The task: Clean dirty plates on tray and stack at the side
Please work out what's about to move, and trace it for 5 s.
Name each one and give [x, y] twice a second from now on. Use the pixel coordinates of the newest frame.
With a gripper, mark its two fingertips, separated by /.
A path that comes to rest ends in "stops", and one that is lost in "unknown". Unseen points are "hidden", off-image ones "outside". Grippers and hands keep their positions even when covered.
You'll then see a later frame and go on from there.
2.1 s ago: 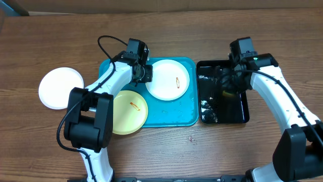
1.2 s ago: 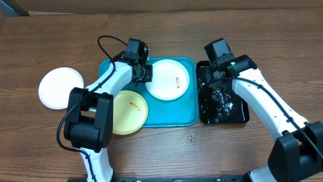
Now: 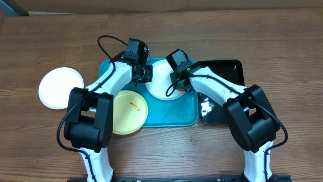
white plate: [168, 79] [168, 79] [168, 79] [168, 79] [168, 79] [168, 77] [171, 68] [173, 58] [153, 60] [98, 78] [43, 97]
green and yellow sponge: [182, 87] [178, 86] [194, 72] [208, 69] [218, 82] [224, 89] stops
robot's left gripper: [146, 76]/[147, 76] [146, 76]/[147, 76] [146, 76]/[147, 76] [143, 76]/[149, 76] [143, 77]/[149, 77] [148, 77]/[149, 77] [142, 64]/[142, 64] [164, 50]/[164, 50] [152, 52]/[153, 52] [67, 75]/[67, 75] [26, 112]/[26, 112]
robot's right gripper: [183, 79]/[183, 79] [175, 80]/[175, 80] [170, 61]/[170, 61] [218, 77]/[218, 77] [217, 86]/[230, 88] [222, 60]/[246, 65] [224, 60]/[248, 64] stops

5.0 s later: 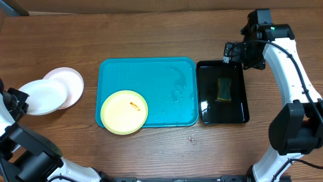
white plate: [43, 97] [57, 90] [61, 87] stops
yellow plate: [124, 112] [124, 112] [124, 112] [124, 112] [124, 112] [124, 112] [124, 112] [135, 104] [139, 101] [139, 101] [142, 97]
robot's left gripper: [26, 112]/[26, 112] [34, 106]/[43, 91] [79, 104]/[84, 96] [85, 121]/[93, 113] [90, 119]/[93, 116] [92, 123]/[97, 119] [103, 125]/[109, 120] [115, 118]/[123, 114] [123, 114]/[132, 110] [116, 116]/[125, 112] [122, 109]/[123, 109]

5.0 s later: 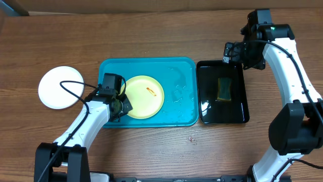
yellow plate: [142, 97] [143, 95] [143, 95] [147, 93] stops
green and yellow sponge: [224, 89] [224, 89] [224, 89] [224, 89] [224, 89] [224, 89] [224, 90] [225, 93] [225, 95] [225, 96] [226, 101]
robot's left gripper: [122, 109]/[123, 109] [119, 110]/[126, 107] [123, 105]/[126, 104] [124, 92]/[127, 92] [127, 99]/[132, 98] [128, 99]/[133, 98] [128, 99]/[134, 98] stops
robot's right gripper: [224, 60]/[248, 64] [224, 60]/[248, 64] [224, 60]/[248, 64] [224, 60]/[248, 64] [222, 66]/[243, 71] [223, 90]/[223, 90] [214, 99]/[216, 99] [222, 82]/[224, 83] [217, 89]/[225, 91] [220, 95]/[231, 96] [224, 101]/[227, 101]

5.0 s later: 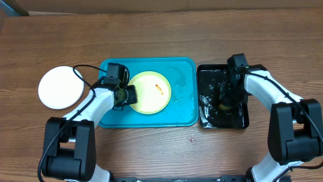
green and yellow sponge: [226, 101] [227, 98] [225, 97] [225, 95] [225, 94] [213, 88] [201, 83] [186, 81] [174, 89] [169, 92] [169, 94]
robot's right gripper: [224, 101]/[227, 101] [219, 91]/[228, 92] [219, 87]/[228, 88] [218, 92]/[230, 94] [224, 89]/[224, 89] [224, 90]/[224, 90] [218, 90]/[218, 90] [175, 76]/[175, 76] [170, 83]/[170, 83] [165, 86]/[167, 86] [166, 88]/[166, 88]

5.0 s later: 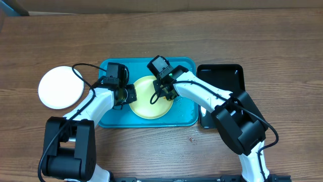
yellow plate: [151, 97] [151, 98] [151, 98] [151, 97] [151, 97] [151, 97] [151, 97] [151, 97] [151, 97] [151, 92] [153, 73]
green and yellow sponge: [169, 94] [168, 94] [157, 99] [185, 73] [222, 93] stops
robot's left gripper: [129, 97]/[131, 96] [129, 97]/[130, 96] [129, 97]/[130, 96] [129, 97]/[131, 96] [127, 97]/[133, 96] [126, 97]/[135, 95] [126, 98]/[134, 96] [126, 98]/[135, 96] [126, 98]/[135, 96] [131, 98]/[131, 98] [126, 73]/[126, 73]
robot's right gripper: [166, 88]/[166, 88] [163, 89]/[163, 89] [153, 96]/[153, 96] [184, 72]/[184, 72] [219, 90]/[219, 90] [218, 75]/[231, 78] [213, 77]/[213, 77] [201, 88]/[201, 88] [201, 88]/[202, 89] [241, 64]/[255, 71] [260, 63]/[279, 78]

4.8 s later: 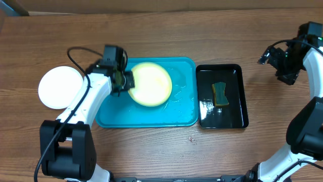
yellow plate: [149, 84] [157, 57] [182, 67] [206, 78] [167, 82] [114, 84] [60, 86] stops
robot's left gripper: [127, 86]/[127, 86] [133, 57]/[133, 57] [181, 63]/[181, 63] [204, 74]/[204, 74] [187, 61]/[187, 61] [95, 62]/[95, 62] [40, 100]/[41, 99] [47, 97]/[61, 77] [65, 86]/[80, 69] stops
robot's right gripper: [258, 62]/[277, 77] [260, 63]/[279, 78] [260, 63]/[279, 78] [260, 63]/[279, 78] [260, 63]/[279, 78] [260, 63]/[279, 78] [260, 63]/[280, 78] [260, 63]/[279, 78] [260, 63]/[279, 78] [260, 62]/[280, 77] [251, 44]/[276, 55]

